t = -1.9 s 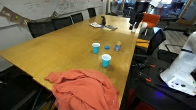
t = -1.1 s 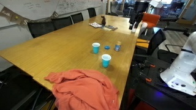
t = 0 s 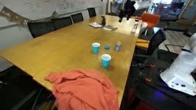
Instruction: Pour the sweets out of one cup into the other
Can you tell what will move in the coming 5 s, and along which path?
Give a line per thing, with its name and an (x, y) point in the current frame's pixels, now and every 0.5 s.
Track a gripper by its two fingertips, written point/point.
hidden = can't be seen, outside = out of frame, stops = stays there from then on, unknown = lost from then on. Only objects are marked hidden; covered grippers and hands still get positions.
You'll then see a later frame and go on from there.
gripper: (127, 20)/(120, 22) (126, 18)/(119, 19) (120, 16)/(113, 17) (111, 21)/(106, 22) (111, 21)/(106, 22) (111, 22)/(106, 24) (108, 30)/(104, 32) (105, 38)/(101, 41) (103, 41)/(99, 43) (101, 42)/(97, 44) (100, 44)/(97, 46)

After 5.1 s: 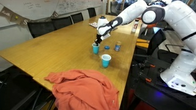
blue plastic cup: (96, 48) (95, 47) (94, 45) (99, 42) (105, 39) (106, 42) (109, 44) (112, 46) (113, 47) (111, 48) (110, 48)
gripper: (99, 44)/(97, 46) (97, 45)/(97, 45) (96, 42)/(96, 42) (100, 38)/(100, 39) (106, 34)/(106, 35) (106, 39)/(106, 39) (107, 43)/(107, 44) (110, 43)/(110, 43) (110, 43)/(111, 44) (108, 44)/(109, 45) (106, 44)/(106, 44)

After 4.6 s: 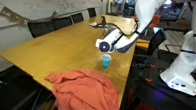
blue plastic cup: (111, 48) (110, 48) (109, 47) (109, 46) (110, 45) (110, 44) (110, 44) (108, 44) (104, 44) (100, 44) (96, 44)
gripper: (108, 44)/(108, 44) (106, 44)/(106, 45) (106, 45)/(107, 46) (107, 45)/(107, 45) (106, 44)/(107, 45) (106, 44)/(107, 44) (106, 44)/(106, 44) (105, 42)/(106, 43) (103, 39)/(103, 39) (99, 40)/(99, 41) (97, 41)/(97, 41)

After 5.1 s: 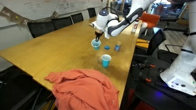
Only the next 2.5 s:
blue plastic cup: (96, 44) (98, 45) (100, 47) (103, 48) (103, 50) (105, 51)
gripper: (97, 41)/(97, 41) (99, 42)/(99, 42) (102, 43)/(102, 43) (105, 45)/(105, 45) (106, 46)/(105, 47) (108, 39)/(104, 41)

